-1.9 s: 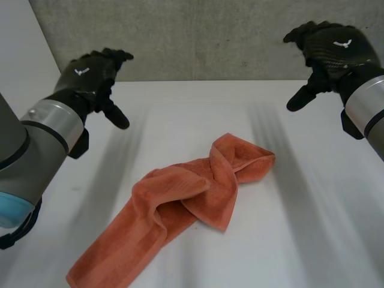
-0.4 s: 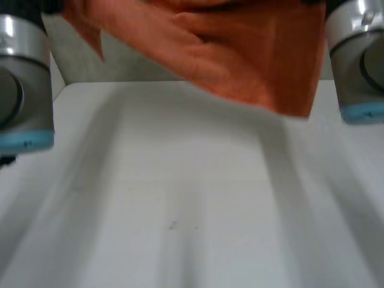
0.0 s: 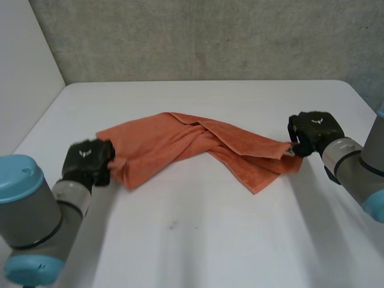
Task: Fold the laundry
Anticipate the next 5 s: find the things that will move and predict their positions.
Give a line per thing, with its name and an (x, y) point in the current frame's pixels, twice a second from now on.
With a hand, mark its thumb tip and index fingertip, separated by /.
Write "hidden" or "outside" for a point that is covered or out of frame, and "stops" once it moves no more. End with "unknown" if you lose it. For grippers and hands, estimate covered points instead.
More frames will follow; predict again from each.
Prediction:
orange towel: (195, 147) (226, 139) (244, 136) (246, 138) (249, 141) (241, 154) (193, 74) (207, 118) (207, 148) (205, 149) (205, 146)
left hand: (110, 168)/(113, 157) (121, 150)/(128, 104) (127, 155)/(137, 91) (129, 191)/(140, 132) (142, 199)/(152, 150) (133, 158)/(138, 142) (90, 22)/(93, 10) (119, 132)/(124, 118) (128, 163)/(134, 149) (124, 162)/(131, 148) (121, 168)/(127, 146)
right hand: (296, 151)/(293, 140) outside outside (295, 5)/(292, 0) outside (317, 26)/(320, 5) outside (321, 99)/(313, 86) (312, 175)/(300, 154) (303, 189)/(287, 168) (314, 178)/(304, 162)

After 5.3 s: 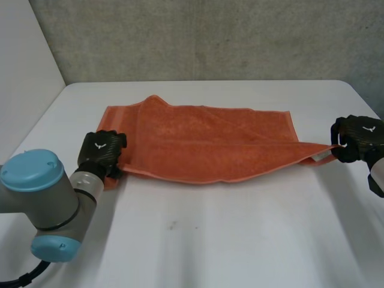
orange towel: (206, 142) (201, 145) (199, 148) stops
left hand: (118, 175)/(124, 146) (106, 193)/(115, 159) (97, 200)/(105, 167) (93, 197)/(99, 169) (94, 191)/(100, 169) (94, 183)/(100, 168) (94, 186)/(101, 168) (95, 190)/(102, 167) (92, 182)/(98, 170) (91, 189)/(98, 171) (91, 191)/(99, 173)
right hand: (335, 152)/(334, 143) (345, 150)/(346, 141) (348, 151)/(349, 142) (346, 153)/(347, 144) (345, 153)/(346, 144) stops

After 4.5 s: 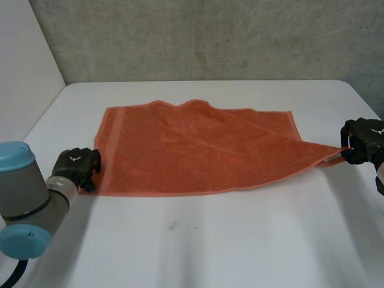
left hand: (91, 189)/(98, 171) (91, 191)/(99, 173) (89, 190)/(97, 171) (86, 189)/(93, 166) (83, 187)/(89, 162) (93, 198)/(101, 172) (93, 193)/(100, 168) (90, 189)/(98, 172) (92, 195)/(101, 168) (93, 189)/(100, 166) (94, 182)/(100, 164)

